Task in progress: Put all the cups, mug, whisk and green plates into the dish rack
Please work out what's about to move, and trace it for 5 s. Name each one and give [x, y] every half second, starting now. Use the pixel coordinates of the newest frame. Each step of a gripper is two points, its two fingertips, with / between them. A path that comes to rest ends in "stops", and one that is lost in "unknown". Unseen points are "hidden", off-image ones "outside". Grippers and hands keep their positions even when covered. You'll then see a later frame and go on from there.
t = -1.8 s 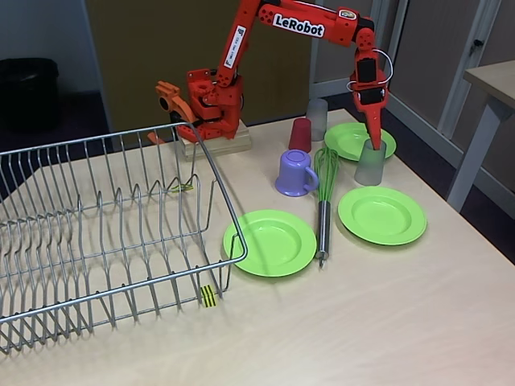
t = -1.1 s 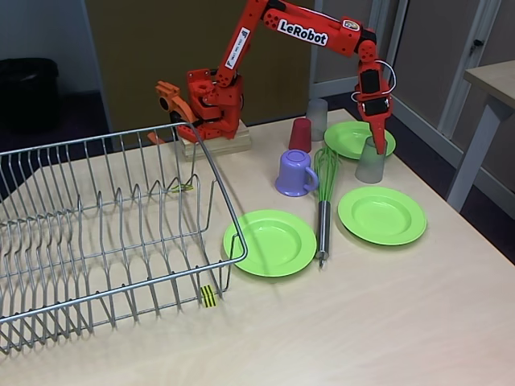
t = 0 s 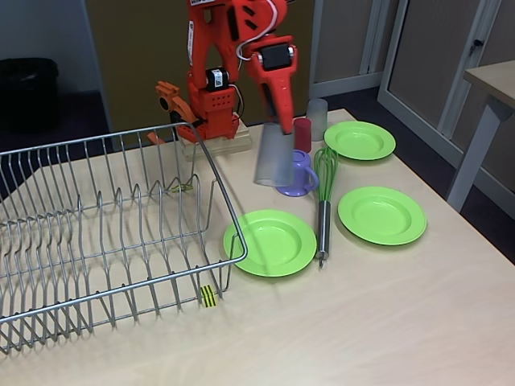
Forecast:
translucent grey cup: [275, 155] [178, 212] [98, 258] [91, 267] [90, 268] stops
gripper: [289, 133]/[294, 134] [127, 192]/[125, 198] [113, 238]/[111, 248] [102, 243]/[99, 255] [99, 240]/[94, 263] [108, 214]/[106, 233] [231, 153]/[236, 166] [301, 94]/[296, 104] [312, 68]/[317, 78] [315, 79]/[326, 91] [317, 93]/[328, 105]

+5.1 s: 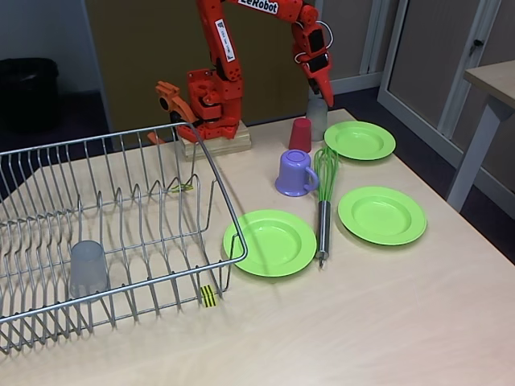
translucent grey cup: [316, 120] [316, 120] [316, 117] [322, 113] [333, 109] [307, 123] [239, 173] [186, 217] [133, 262] [133, 262] [130, 266]
gripper: [318, 93]/[329, 105] [316, 98]/[326, 110] [314, 103]/[323, 114] [316, 101]/[320, 107] [334, 66]/[338, 72] [317, 114]/[325, 113] [200, 162]/[207, 167] [149, 228]/[155, 238] [137, 246]/[142, 257] [136, 240]/[145, 257] [132, 238]/[142, 258]

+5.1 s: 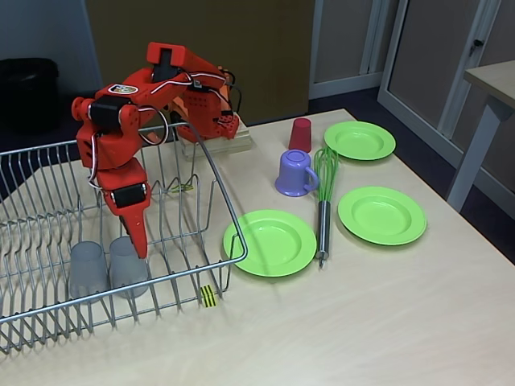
red cup: [300, 135] [300, 135] [300, 135] [300, 135] [300, 135] [300, 135] [301, 135] [302, 132] [307, 114] [280, 126] [244, 161]
gripper: [130, 237]/[139, 257] [148, 206]/[160, 222] [237, 143]/[244, 153] [303, 102]/[303, 110] [309, 98]/[304, 108] [308, 110]/[303, 123] [312, 117]/[306, 131] [306, 123]/[304, 130] [311, 101]/[310, 107] [292, 109]/[294, 112] [216, 152]/[218, 155]

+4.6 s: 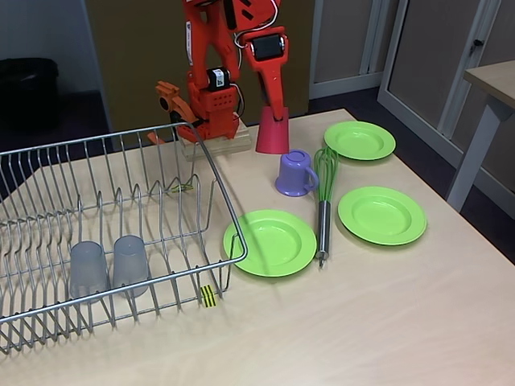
red cup: [273, 130] [237, 169] [200, 207] [164, 245] [164, 253] [171, 256] stops
gripper: [278, 117]/[281, 119] [205, 165]/[207, 171] [174, 213]/[174, 223] [166, 229]/[167, 239] [166, 236]/[167, 246] [164, 235]/[165, 253] [160, 228]/[161, 251] [188, 172]/[192, 185] [260, 136]/[263, 148] [296, 138]/[287, 152] [313, 144]/[302, 160]

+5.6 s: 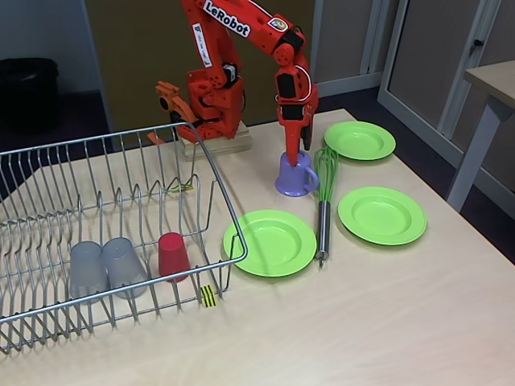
red cup: [173, 257] [173, 257] [173, 257] [173, 257] [173, 257] [173, 257] [173, 257] [173, 257] [174, 257] [178, 255] [182, 252]
purple mug: [296, 173] [289, 168] [277, 158] [258, 140] [192, 170] [160, 218] [156, 237] [156, 246] [157, 254] [161, 260] [164, 265]
gripper: [310, 151]/[299, 167] [305, 162]/[297, 174] [290, 149]/[284, 159] [267, 125]/[269, 130] [199, 147]/[202, 151] [161, 204]/[162, 217] [155, 220]/[156, 234] [159, 228]/[161, 243] [160, 232]/[163, 248] [161, 235]/[164, 251] [166, 243]/[169, 260]

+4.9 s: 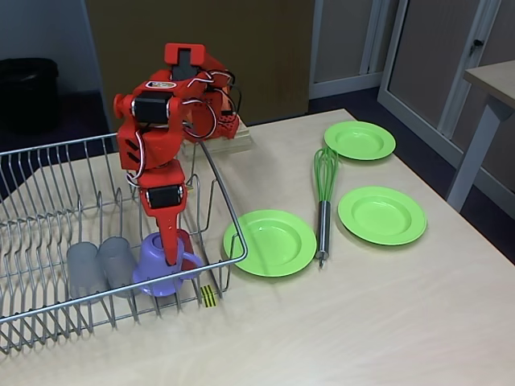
red cup: [181, 253] [189, 251] [195, 249] stops
purple mug: [163, 265] [168, 270] [172, 275] stops
gripper: [166, 243]/[169, 259] [166, 249]/[170, 266] [172, 252]/[177, 270] [172, 247]/[180, 273] [164, 234]/[170, 259] [179, 179]/[175, 194] [295, 166]/[297, 174] [300, 177]/[327, 186] [310, 194]/[343, 203] [309, 214]/[336, 225] [308, 224]/[324, 232]

